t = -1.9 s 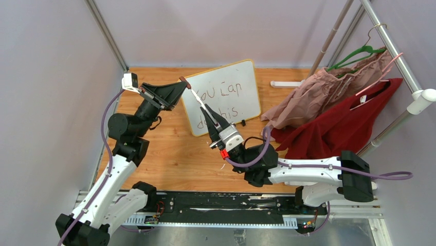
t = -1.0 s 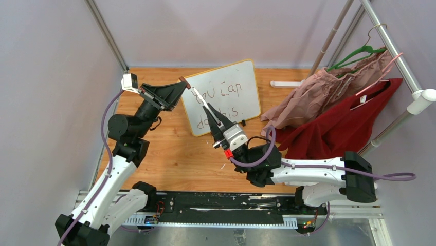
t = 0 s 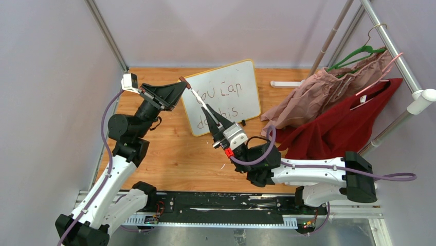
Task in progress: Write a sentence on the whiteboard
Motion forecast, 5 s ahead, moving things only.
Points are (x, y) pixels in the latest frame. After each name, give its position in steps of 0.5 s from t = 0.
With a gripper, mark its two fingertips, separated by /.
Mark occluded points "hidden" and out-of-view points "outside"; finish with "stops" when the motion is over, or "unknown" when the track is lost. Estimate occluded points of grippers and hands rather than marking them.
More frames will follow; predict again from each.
robot's right gripper: (202, 106)/(204, 105) (202, 106)/(204, 105) (201, 106)/(203, 104) (199, 105)/(202, 104) (198, 104)/(200, 102) (196, 103)/(199, 101) (195, 101)/(198, 99) stops

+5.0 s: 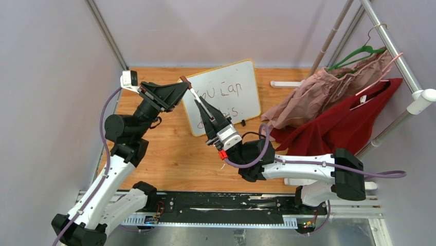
robot's left gripper: (190, 83)/(187, 82) (190, 81)/(186, 80) (191, 78)/(188, 77) (190, 78)/(189, 77) (190, 78)/(189, 78) (187, 77)/(186, 77) (186, 76)/(185, 76) (189, 77)/(188, 77) (192, 83)/(191, 83) (205, 96)/(204, 96) (202, 95)/(201, 95)

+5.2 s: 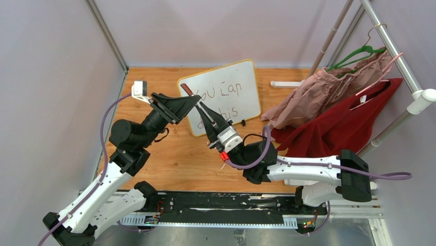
white marker pen: (200, 107) (204, 109) (204, 110) (190, 116) (172, 142) (170, 150) stops
brown marker cap: (187, 89) (190, 91) (191, 93) (182, 94) hidden hidden hidden hidden (169, 136) stops
robot's left gripper: (199, 96)/(198, 95) (195, 94)/(195, 93) (198, 93)/(198, 93) (180, 100)/(181, 100) (170, 130)/(170, 130) (168, 138)/(169, 138) (169, 136)/(170, 135) (168, 137)/(170, 137) (163, 140)/(175, 137) (147, 114)/(167, 107) (154, 98)/(176, 96)
robot's right gripper: (195, 105)/(198, 103) (199, 107)/(201, 105) (201, 108)/(204, 106) (212, 126)/(231, 107) (231, 150)/(247, 133) (232, 157)/(247, 140) (235, 156)/(250, 140) (236, 154)/(252, 138) (237, 153)/(253, 138) (235, 143)/(252, 127) (251, 105)/(272, 102)

